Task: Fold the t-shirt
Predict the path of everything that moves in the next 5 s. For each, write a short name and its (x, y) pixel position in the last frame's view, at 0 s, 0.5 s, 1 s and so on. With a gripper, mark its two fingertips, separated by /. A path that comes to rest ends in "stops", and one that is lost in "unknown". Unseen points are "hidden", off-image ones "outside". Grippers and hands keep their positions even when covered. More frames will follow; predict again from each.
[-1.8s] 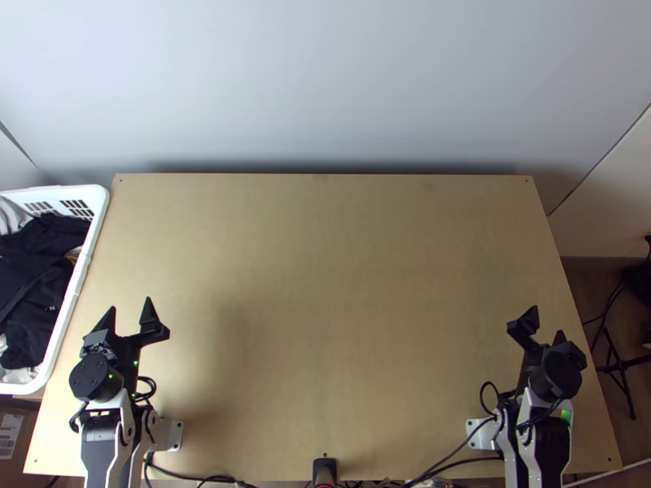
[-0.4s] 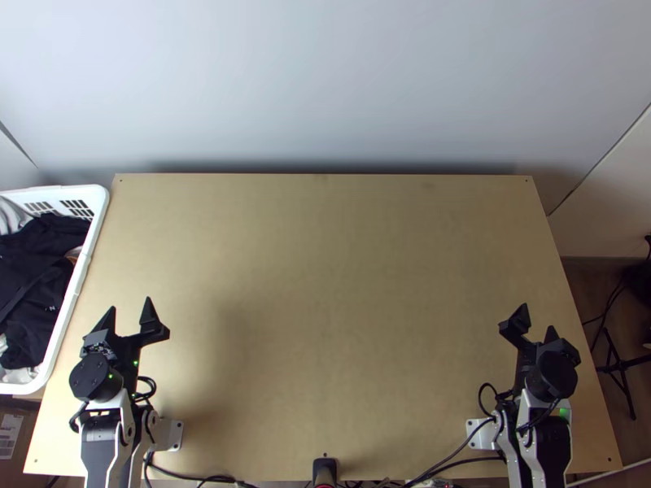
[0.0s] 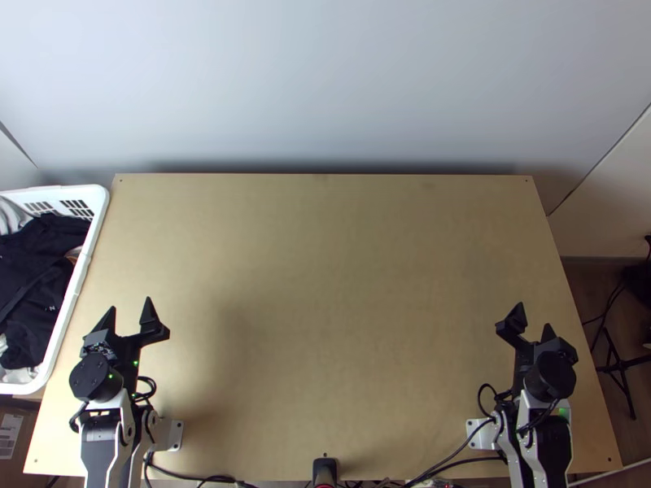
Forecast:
robot's left gripper: (120, 310)/(156, 300) (118, 310)/(154, 301) (111, 298)/(152, 293) (68, 279)/(115, 268) (29, 274)/(73, 252) outside/(33, 265) outside/(13, 282) outside outside outside outside
robot's right gripper: (517, 302)/(546, 325) (515, 294)/(556, 308) (509, 284)/(555, 293) (509, 267)/(556, 276) (498, 257)/(545, 269) (501, 246)/(551, 253) (502, 260)/(554, 254) (503, 267)/(554, 260) (506, 270)/(556, 264) (507, 272)/(557, 267) (509, 275)/(559, 269)

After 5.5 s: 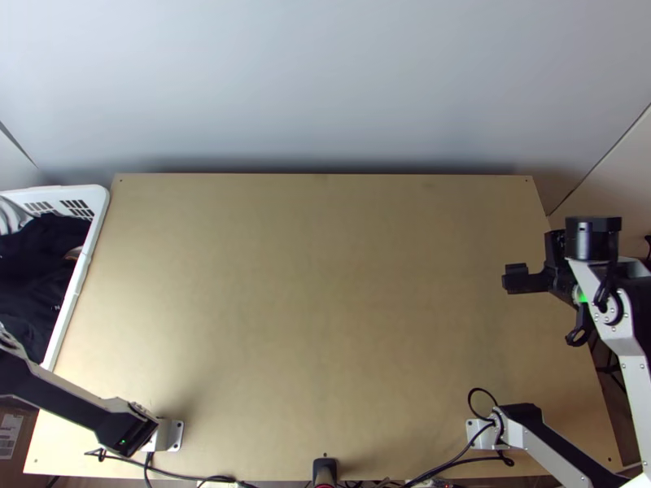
black t-shirt: (26, 299) (57, 241) (87, 183) (114, 190) (195, 203) (293, 235) (331, 290) (334, 309) stops
robot's left gripper: outside outside outside outside outside (418, 144)/(418, 144) (386, 155)/(436, 197) (224, 155)/(269, 176) (187, 217)/(222, 224) (198, 227)/(226, 230) (200, 226)/(224, 227)
robot's right gripper: (513, 270)/(564, 264) (517, 269)/(570, 262) (516, 270)/(569, 263) (518, 270)/(572, 264) (524, 274)/(577, 271) (529, 278)/(583, 278) (524, 284)/(576, 284) (511, 276)/(561, 274) (502, 272)/(551, 266) (498, 273)/(546, 267) (495, 274)/(542, 267)

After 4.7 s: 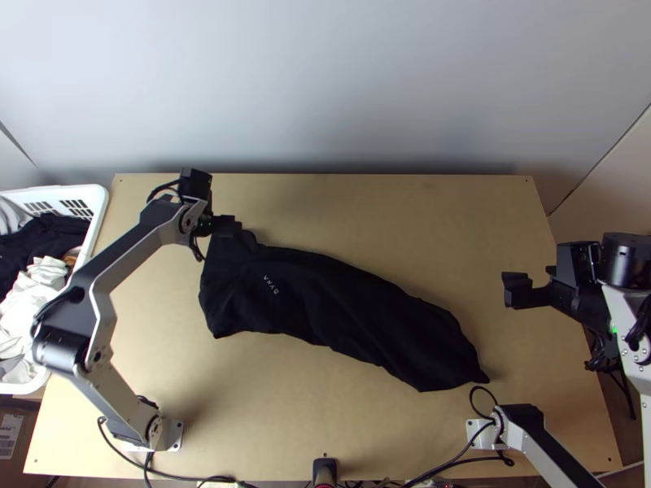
black t-shirt: (334, 309) (334, 309) (334, 309) (334, 309) (332, 281) (272, 221) (178, 191) (163, 208) (239, 209) (283, 215) (286, 235)
robot's left gripper: (198, 227)/(225, 228) (202, 226)/(225, 227) (208, 230)/(223, 231) (217, 232)/(217, 232) (222, 166)/(222, 166) (164, 28)/(164, 28) outside outside outside (278, 106)/(278, 106) (264, 140)/(264, 140)
robot's right gripper: (497, 274)/(544, 268) (494, 273)/(541, 267) (494, 273)/(541, 267) (495, 274)/(542, 267) (493, 264)/(540, 256) (497, 250)/(546, 240) (495, 248)/(544, 238) (494, 249)/(542, 238) (493, 251)/(541, 240) (481, 255)/(526, 242) (407, 288)/(438, 260)

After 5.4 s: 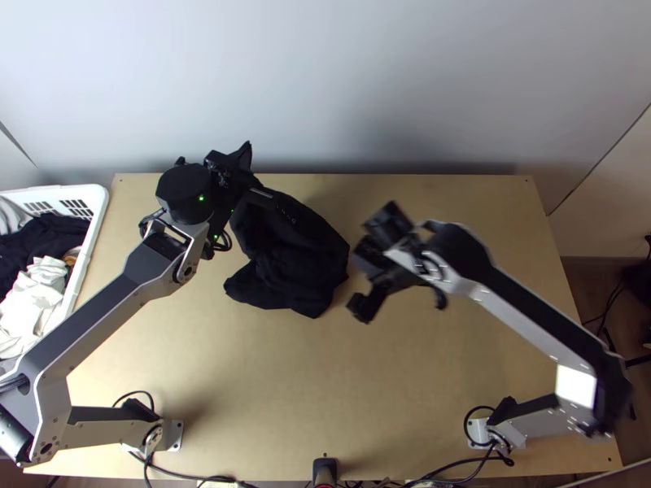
black t-shirt: (288, 250) (285, 252) (283, 250) (280, 243) (273, 228) (268, 188) (278, 150) (298, 145) (297, 191) (305, 213) (313, 236)
robot's left gripper: (251, 147)/(251, 147) (242, 154)/(242, 154) (235, 154)/(235, 154) (225, 149)/(225, 149) (183, 104)/(183, 104) (108, 32)/(108, 32) outside outside outside outside (157, 83)/(157, 83)
robot's right gripper: (345, 309)/(367, 276) (314, 313)/(333, 284) (307, 305)/(316, 291) (313, 284)/(313, 284) (334, 223)/(334, 223) (397, 156)/(397, 156) (481, 100)/(481, 100) (569, 72)/(570, 72) (590, 116)/(590, 116) (506, 169)/(506, 169) (451, 161)/(451, 161)

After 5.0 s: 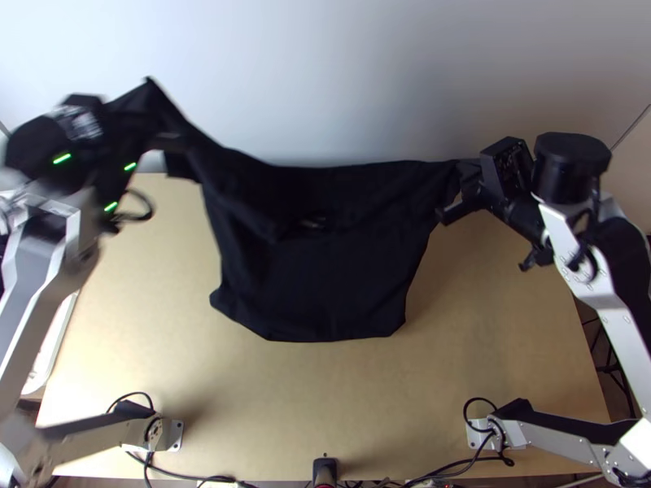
black t-shirt: (313, 236) (327, 233) (332, 239) (332, 244) (332, 244) (332, 245) (335, 245) (335, 245) (337, 243) (347, 235) (370, 208)
robot's left gripper: (157, 83)/(157, 83) (229, 67)/(229, 67) (265, 97)/(265, 97) (249, 118)/(282, 123) (283, 201)/(315, 220) (319, 290)/(340, 321) (346, 315)/(359, 344) (356, 322)/(367, 348) (364, 312)/(365, 312) (349, 277)/(349, 277) (315, 207)/(315, 207)
robot's right gripper: (451, 161)/(451, 161) (460, 160)/(460, 160) (449, 176)/(449, 176) (444, 193)/(445, 193) (443, 198)/(443, 198) (445, 193)/(445, 192) (452, 193)/(452, 193) (453, 193)/(453, 193) (455, 193)/(455, 193) (465, 189)/(465, 189) (486, 144)/(486, 144)

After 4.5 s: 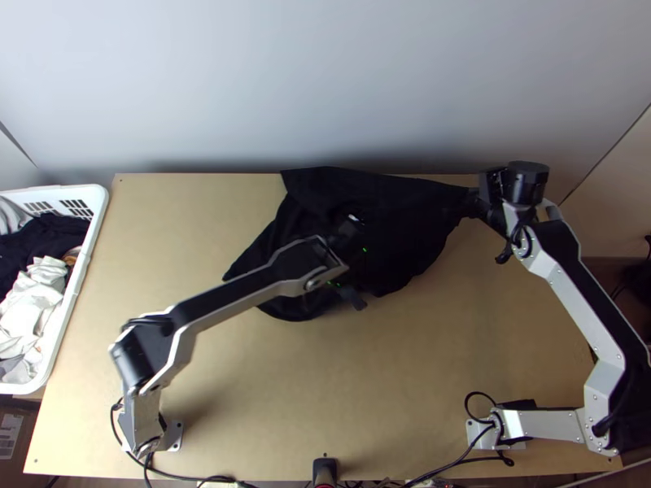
black t-shirt: (347, 235) (370, 208) (354, 165) (325, 178) (315, 231) (315, 285) (320, 284) (318, 279) (314, 277) stops
robot's left gripper: (349, 277)/(349, 277) (315, 207)/(315, 207) (225, 129)/(225, 129) (119, 97)/(119, 97) (93, 181)/(93, 181) (194, 258)/(194, 258) (214, 252)/(214, 252) (231, 236)/(231, 236) (229, 213)/(237, 214) (219, 220)/(241, 223) (224, 240)/(247, 247)
robot's right gripper: (465, 189)/(465, 189) (486, 144)/(486, 144) (528, 71)/(528, 71) (564, 59)/(564, 59) (563, 130)/(563, 130) (456, 202)/(456, 202) (419, 185)/(419, 185) (397, 182)/(397, 182) (395, 180)/(395, 180) (399, 176)/(399, 176) (400, 174)/(400, 174)

